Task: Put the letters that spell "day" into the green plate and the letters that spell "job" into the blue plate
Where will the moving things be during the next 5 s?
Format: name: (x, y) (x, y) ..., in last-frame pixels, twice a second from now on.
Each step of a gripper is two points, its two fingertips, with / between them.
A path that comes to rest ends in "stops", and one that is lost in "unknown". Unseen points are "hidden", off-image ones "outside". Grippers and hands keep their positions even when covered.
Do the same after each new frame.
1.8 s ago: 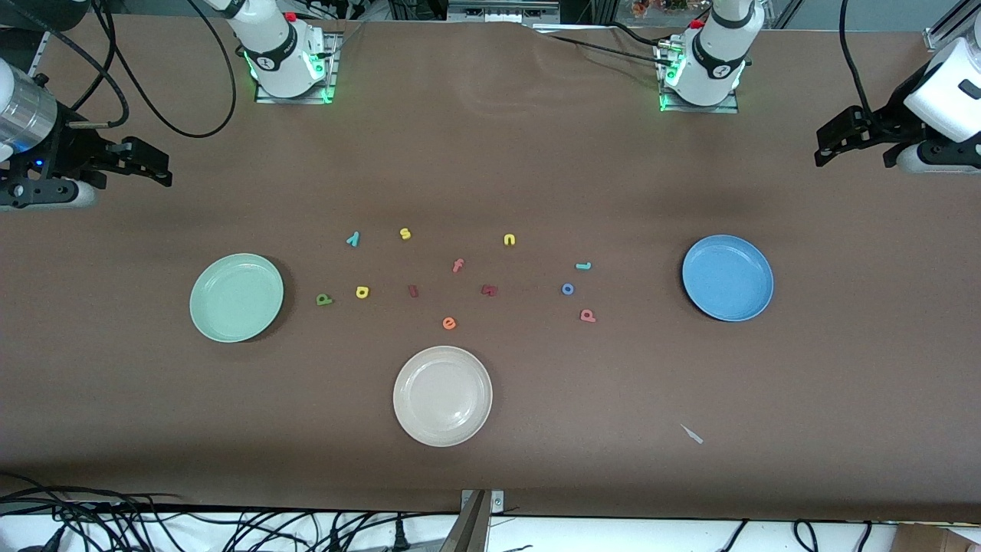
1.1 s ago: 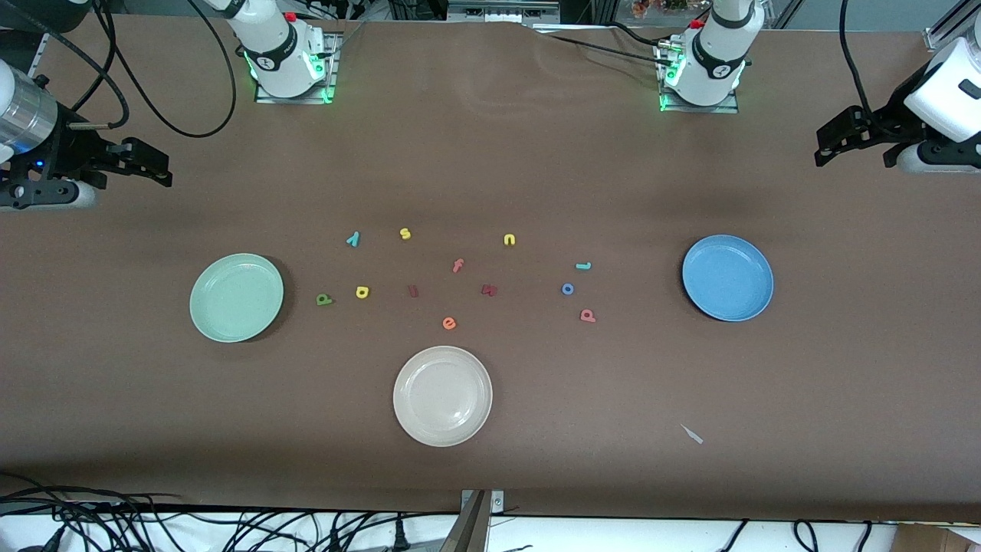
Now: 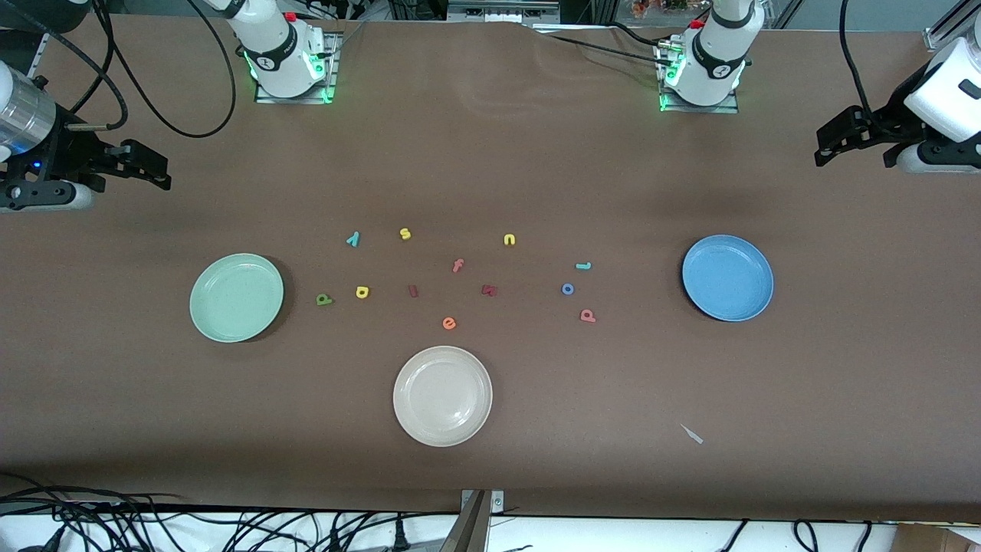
robot's left gripper: (819, 159)/(882, 160) (819, 159)/(882, 160) (819, 160)/(882, 160) (819, 160)/(882, 160) (818, 159)/(881, 160) (807, 158)/(871, 160) (807, 157)/(870, 159) (795, 151)/(859, 155) (796, 149)/(861, 153) (827, 156)/(890, 156) (832, 162)/(895, 160)

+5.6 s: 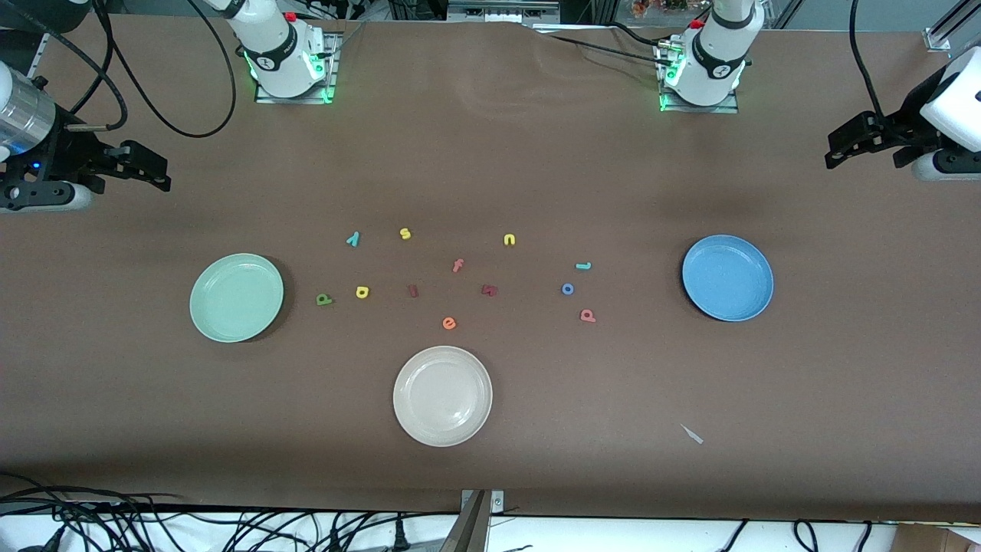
robot's left gripper: (829, 161)/(892, 160) (828, 161)/(891, 160) (828, 161)/(890, 160) (823, 161)/(885, 160) (814, 160)/(878, 160) (804, 158)/(867, 160) (793, 154)/(857, 157) (800, 154)/(864, 157) (807, 156)/(871, 157) (789, 161)/(851, 165) (720, 205)/(776, 213)
robot's right gripper: (107, 189)/(166, 186) (107, 189)/(166, 186) (107, 189)/(166, 186) (107, 189)/(166, 186) (107, 189)/(166, 186) (110, 192)/(169, 190) (126, 203)/(183, 201) (164, 199)/(220, 194) (209, 196)/(262, 195) (304, 201)/(350, 208) (329, 214)/(368, 225)

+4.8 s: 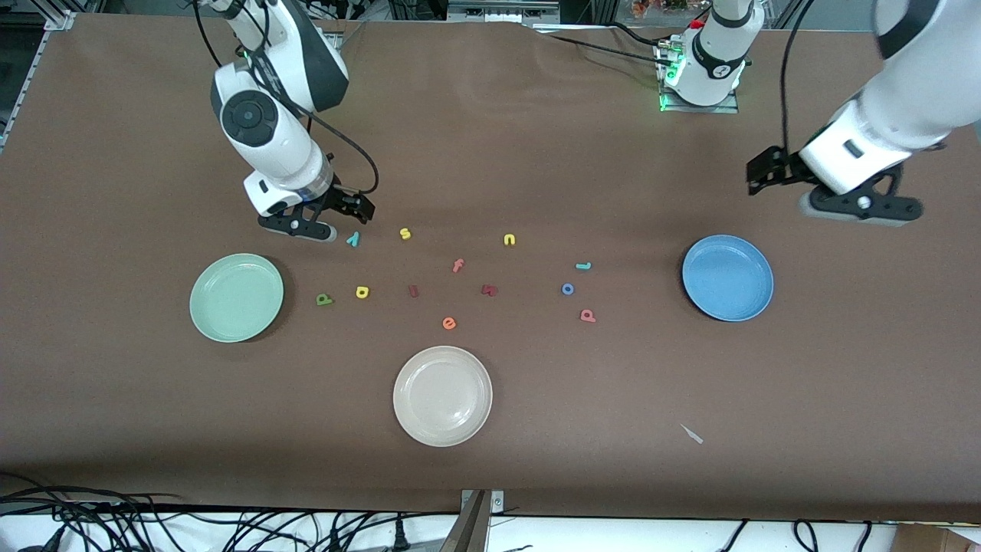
robot's left gripper: (754, 187)/(813, 194) (682, 212)/(734, 219) (649, 228)/(699, 234) (620, 251)/(663, 258) (624, 248)/(667, 256) (583, 254)/(622, 266) (567, 246)/(603, 262) (564, 244)/(596, 262) (573, 256)/(601, 273) (574, 261)/(596, 274) (578, 265)/(589, 272)
robot's right gripper: (320, 210)/(362, 219) (336, 218)/(373, 229) (337, 226)/(374, 235) (332, 231)/(368, 237) (336, 234)/(370, 239) (340, 237)/(366, 240) (344, 240)/(361, 242) (348, 242)/(358, 243) (342, 244)/(352, 245) (281, 265)/(293, 265) (246, 286)/(258, 285)

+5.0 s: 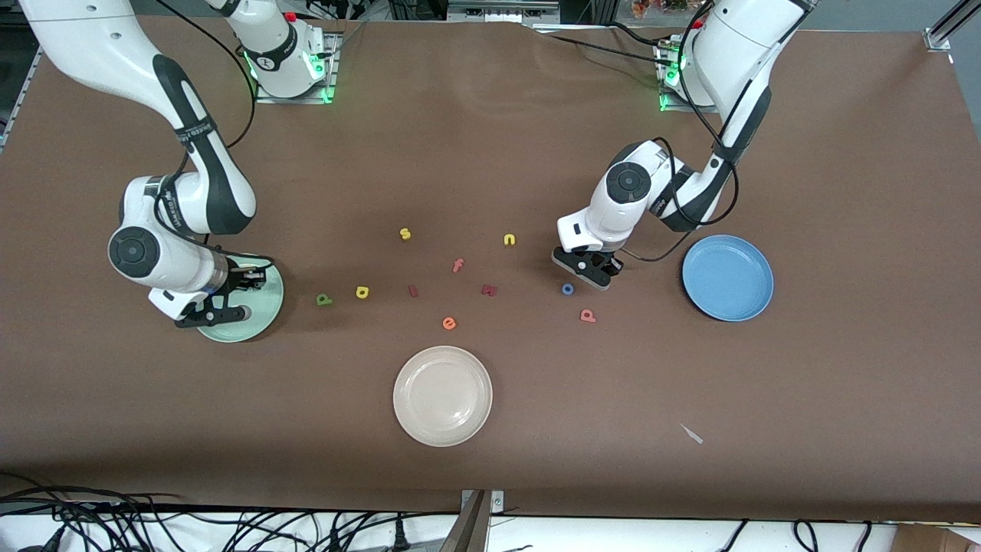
robot's left gripper: (578, 266)/(588, 272) (589, 273)/(593, 275) (710, 283)/(715, 285) (711, 268)/(723, 273) (675, 266)/(702, 278) (590, 278)/(618, 290) (571, 291)/(599, 301) (570, 304)/(597, 313) (572, 307)/(596, 315) (578, 310)/(595, 316) (581, 314)/(593, 318)
robot's right gripper: (246, 288)/(257, 286) (248, 296)/(285, 293) (294, 285)/(334, 289) (329, 285)/(367, 294) (342, 285)/(379, 295) (346, 285)/(379, 294) (351, 287)/(376, 294) (355, 289)/(372, 294) (358, 290)/(369, 294) (358, 291)/(369, 294) (347, 292)/(358, 294)

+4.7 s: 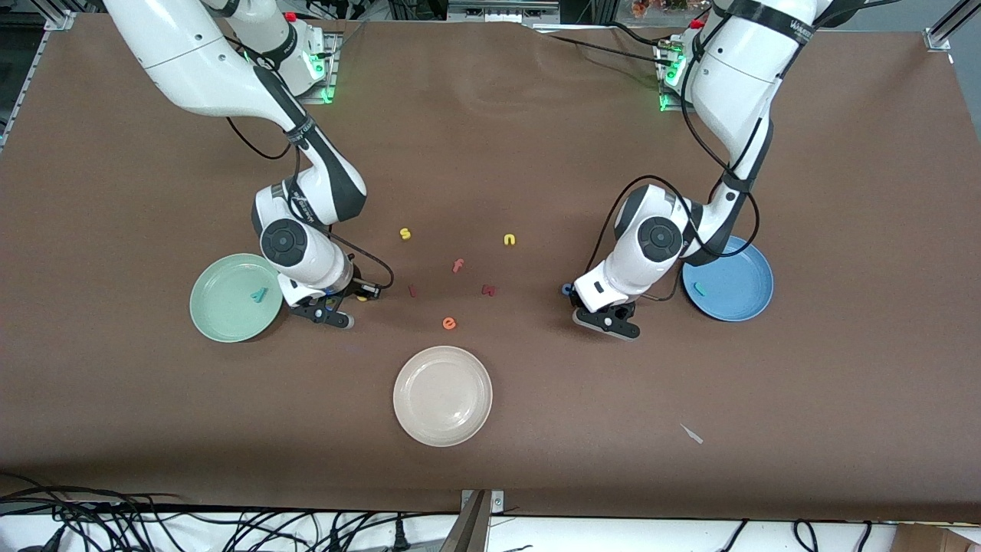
yellow letter a: (362, 294) hidden hidden hidden (253, 307) hidden hidden (253, 307) (253, 307) hidden hidden
robot's left gripper: (579, 311)/(594, 316) (583, 316)/(595, 320) (674, 304)/(687, 309) (721, 259)/(733, 265) (720, 256)/(744, 269) (640, 258)/(665, 271) (560, 261)/(585, 270) (558, 277)/(583, 285) (552, 280)/(576, 288) (556, 286)/(571, 292) (574, 299)/(586, 303)
robot's right gripper: (358, 292)/(369, 295) (334, 294)/(346, 295) (273, 296)/(286, 295) (238, 296)/(256, 293) (254, 295)/(296, 290) (286, 299)/(327, 295) (303, 299)/(342, 297) (308, 296)/(344, 294) (313, 295)/(339, 294) stops

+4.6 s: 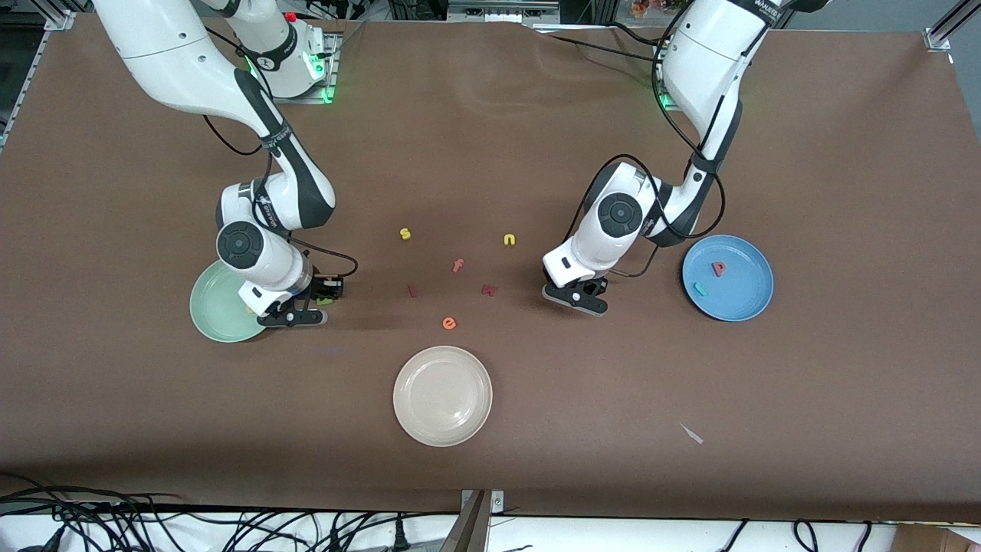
green letter d: (323, 299) (323, 299) (323, 299) (323, 299) (323, 299) (323, 299) (289, 298) (246, 297) (240, 302) hidden (238, 304)
robot's left gripper: (557, 287)/(569, 292) (584, 302)/(597, 306) (698, 289)/(710, 294) (721, 267)/(733, 272) (743, 274)/(756, 279) (738, 271)/(764, 282) (751, 260)/(795, 276) (798, 205)/(852, 224) (843, 157)/(908, 171) (815, 158)/(879, 168) (815, 168)/(879, 176)
robot's right gripper: (315, 297)/(335, 296) (317, 297)/(333, 297) (318, 298)/(332, 297) (319, 298)/(330, 298) (319, 298)/(330, 298) (318, 298)/(329, 297) (290, 292)/(302, 290) (239, 294)/(252, 291) (226, 291)/(266, 281) (249, 274)/(294, 265) (216, 248)/(268, 238)

